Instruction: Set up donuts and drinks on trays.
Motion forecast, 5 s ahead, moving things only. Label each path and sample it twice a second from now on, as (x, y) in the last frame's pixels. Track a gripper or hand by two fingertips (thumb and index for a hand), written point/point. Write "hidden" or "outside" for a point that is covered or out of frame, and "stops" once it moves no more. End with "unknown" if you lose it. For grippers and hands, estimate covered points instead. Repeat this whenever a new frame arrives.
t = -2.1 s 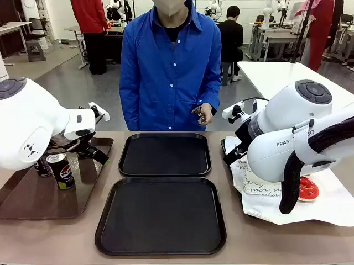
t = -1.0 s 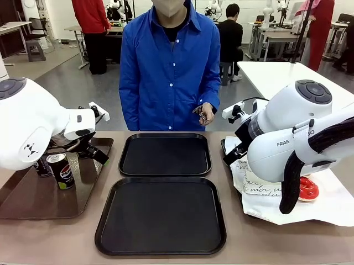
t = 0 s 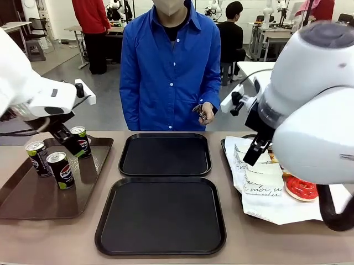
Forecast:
chocolate glazed donut: (278, 150) (278, 150) (278, 150) (278, 150) (278, 150) (278, 150) (278, 150) (278, 150) (278, 150) (277, 148) (274, 135)
hand on the right: (203, 113)/(202, 123) (202, 113)/(201, 123) (202, 113)/(201, 123) (203, 113)/(203, 123) (205, 113)/(204, 123) (206, 113)/(206, 124) (227, 110)/(230, 120) (262, 107)/(272, 115) (286, 119)/(300, 125) (284, 126)/(297, 131) (274, 122)/(284, 126)
robot's left gripper: (79, 153)/(63, 135) (73, 153)/(56, 134) (79, 138)/(65, 131) (45, 115)/(48, 133) (10, 107)/(10, 132) outside outside outside outside (3, 109)/outside (39, 124)/(15, 130)
robot's right gripper: (266, 137)/(249, 160) (271, 135)/(252, 159) (272, 130)/(250, 139) (306, 130)/(299, 113) (353, 145)/outside outside stops

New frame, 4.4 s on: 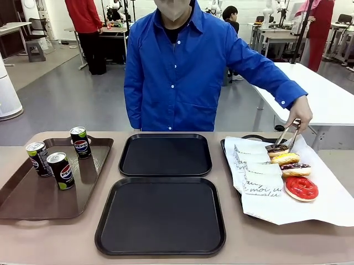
black Pepsi can: (61, 171) (61, 171) (61, 171) (61, 171) (61, 171) (61, 171) (61, 171) (61, 171) (60, 172) (58, 173) (41, 158)
chocolate glazed donut: (277, 150) (274, 138) (272, 126) (267, 116) (246, 108) (213, 99) (156, 108) (157, 115) (153, 123) (172, 172) (188, 209)
white printed paper box: (251, 153) (251, 154) (250, 154) (250, 154) (223, 143) (179, 124) (154, 126) (155, 125) (154, 134) (176, 184) (189, 216)
hand on the left: outside outside (180, 110)/(184, 114) (225, 136)/(228, 141) (210, 133)/(212, 139) (168, 116)/(169, 125) (146, 115)/(145, 125) (146, 113)/(147, 123) (141, 122)/(142, 131) (160, 168)/(162, 183) (174, 197)/(171, 216)
hand on the right: (287, 126)/(299, 132) (276, 122)/(287, 127) (265, 118)/(275, 121) (256, 116)/(264, 119) (245, 110)/(250, 116) (231, 103)/(230, 113) (191, 109)/(188, 115) (190, 107)/(188, 114) (203, 105)/(200, 115) (210, 104)/(207, 115) (212, 102)/(209, 113)
robot's left gripper: outside (30, 119)/(9, 128) (62, 143)/(36, 143) (68, 155)/(42, 153) (66, 154)/(40, 153) (68, 158)/(42, 156) (70, 162)/(42, 161) (73, 164)/(46, 163) (68, 168)/(52, 167) (63, 169)/(55, 169) (52, 151)/(33, 150)

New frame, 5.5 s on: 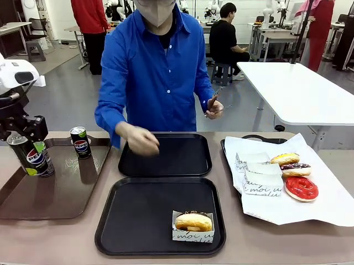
black Pepsi can: (28, 155) (29, 155) (29, 155) (58, 149) (100, 157) (88, 163) (39, 165) (45, 166) (49, 163) (85, 159) (130, 157)
yellow glazed donut: (285, 160) (285, 160) (285, 160) (285, 160) (285, 160) (285, 160) (285, 160) (285, 160) (283, 158) (245, 134) (191, 106)
white printed paper box: (253, 163) (253, 163) (253, 163) (253, 163) (253, 163) (253, 163) (243, 155) (165, 130) (150, 124) (158, 124) (169, 126)
hand on the left: (158, 144)/(158, 152) (122, 131)/(119, 136) (125, 131)/(122, 136) (138, 118)/(136, 124) (179, 129)/(178, 135) (226, 150)/(228, 157) (232, 145)/(235, 153) (157, 121)/(154, 131) (144, 114)/(139, 124) (151, 114)/(148, 123) (159, 115)/(159, 123)
hand on the right: (211, 103)/(207, 113) (200, 103)/(197, 113) (196, 102)/(192, 112) (206, 105)/(202, 114) (216, 105)/(215, 114) (224, 102)/(225, 111) (235, 104)/(236, 113) (280, 115)/(298, 121) (298, 125)/(312, 132) (271, 112)/(278, 118) (228, 96)/(227, 103)
robot's left gripper: (39, 150)/(18, 149) (40, 150)/(18, 148) (40, 150)/(18, 148) (62, 146)/(43, 142) (113, 157)/(97, 149) (113, 165)/(100, 156) (50, 164)/(35, 153) (55, 166)/(40, 156) (55, 164)/(41, 154) (97, 157)/(82, 146) (140, 157)/(127, 148)

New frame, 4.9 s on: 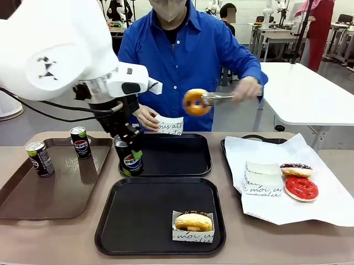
black Pepsi can: (129, 156) (132, 159) (129, 160) (113, 153) (82, 156) (109, 155) (133, 169) (140, 185) (138, 192) stops
yellow glazed donut: (197, 102) (173, 119) (180, 136) (194, 180) (193, 185) stops
white printed paper box: (168, 126) (172, 129) (180, 147) (192, 188) (192, 191) stops
hand on the left: (158, 115)/(159, 123) (160, 118)/(161, 126) (166, 135)/(167, 144) (176, 170)/(176, 181) (158, 142)/(157, 149) (131, 134)/(128, 139) outside outside outside outside outside
hand on the right: (235, 93)/(234, 100) (211, 102)/(209, 111) (227, 90)/(227, 101) (245, 82)/(243, 93) (241, 86)/(237, 96) (226, 91)/(221, 100) (214, 90)/(210, 99) (212, 91)/(208, 101) (233, 97)/(236, 106) (274, 108)/(286, 115) (309, 122)/(321, 132)
robot's left gripper: (135, 156)/(122, 146) (141, 158)/(128, 149) (141, 162)/(128, 154) (114, 145)/(101, 137) (82, 156)/(69, 146) (119, 153)/(107, 144) (144, 173)/(132, 165) (148, 187)/(136, 178) (146, 193)/(133, 183) (150, 188)/(132, 175) (144, 164)/(121, 154)

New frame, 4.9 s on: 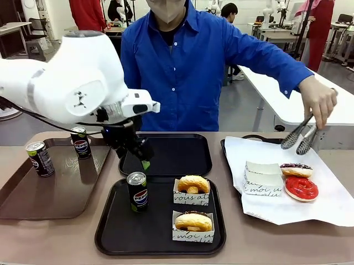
dark donut with sprinkles: (296, 171) (296, 171) (291, 167) (286, 151) (262, 121) (257, 124) (258, 115) (260, 112) (256, 110) (238, 106) (200, 100)
white printed paper box: (263, 173) (263, 173) (263, 173) (263, 173) (263, 173) (263, 173) (263, 173) (263, 173) (237, 153) (199, 134) (150, 127)
hand on the left: outside outside (143, 131)/(140, 136) outside (136, 131)/(132, 136) (147, 115)/(146, 122) (194, 134)/(194, 141) (237, 155)/(241, 163) (222, 143)/(225, 153) (187, 125)/(188, 137) (143, 115)/(141, 124)
hand on the right: (308, 119)/(321, 128) (314, 137)/(323, 147) (310, 142)/(319, 152) (305, 115)/(314, 125) (269, 108)/(279, 115) (251, 117)/(259, 120) (245, 117)/(252, 119) (243, 115)/(251, 118) (240, 115)/(247, 119) (231, 112)/(235, 119) (213, 107)/(213, 118)
robot's left gripper: (146, 168)/(124, 157) (136, 162)/(112, 152) (138, 162)/(114, 152) (107, 114)/(81, 111) (49, 119)/(20, 121) (39, 127)/(10, 131) (40, 127)/(11, 131) (42, 139)/(12, 140) (49, 143)/(20, 144) (51, 147)/(23, 148) (52, 152)/(24, 154)

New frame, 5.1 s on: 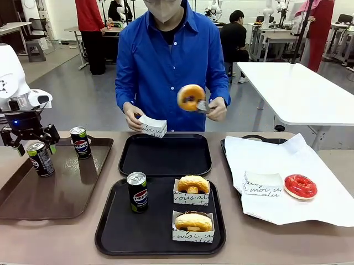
black Pepsi can: (40, 159) (41, 159) (42, 159) (38, 156) (28, 149) (18, 143) (18, 143) (45, 135) (79, 136) (104, 141) (73, 153)
dark donut with sprinkles: (191, 98) (168, 109) (154, 117) (159, 124) (176, 139) (192, 154) stops
white printed paper box: (152, 126) (153, 127) (154, 127) (161, 132) (176, 145) (192, 159) stops
hand on the left: (144, 114)/(142, 124) (145, 114)/(143, 123) (144, 113)/(143, 122) (150, 119)/(150, 129) (164, 136)/(166, 145) (179, 152)/(181, 161) (144, 114)/(142, 121) (128, 130)/(125, 135) (126, 130)/(123, 135) (150, 116)/(146, 122) (217, 143)/(223, 151)
hand on the right: (210, 106)/(208, 116) (197, 108)/(195, 117) (193, 107)/(191, 116) (203, 103)/(201, 114) (212, 102)/(211, 113) (221, 102)/(221, 112) (213, 103)/(211, 113) (199, 100)/(196, 112) (199, 99)/(195, 111) (208, 99)/(205, 111) (219, 98)/(218, 108)
robot's left gripper: (52, 153)/(24, 154) (43, 158)/(40, 158) (42, 159)/(41, 159) (47, 147)/(30, 149) (26, 139)/(7, 139) (26, 140)/(7, 140) (26, 140)/(7, 140) (53, 134)/(36, 132) (85, 134)/(70, 131) (111, 142)/(99, 137) (85, 154)/(74, 149)

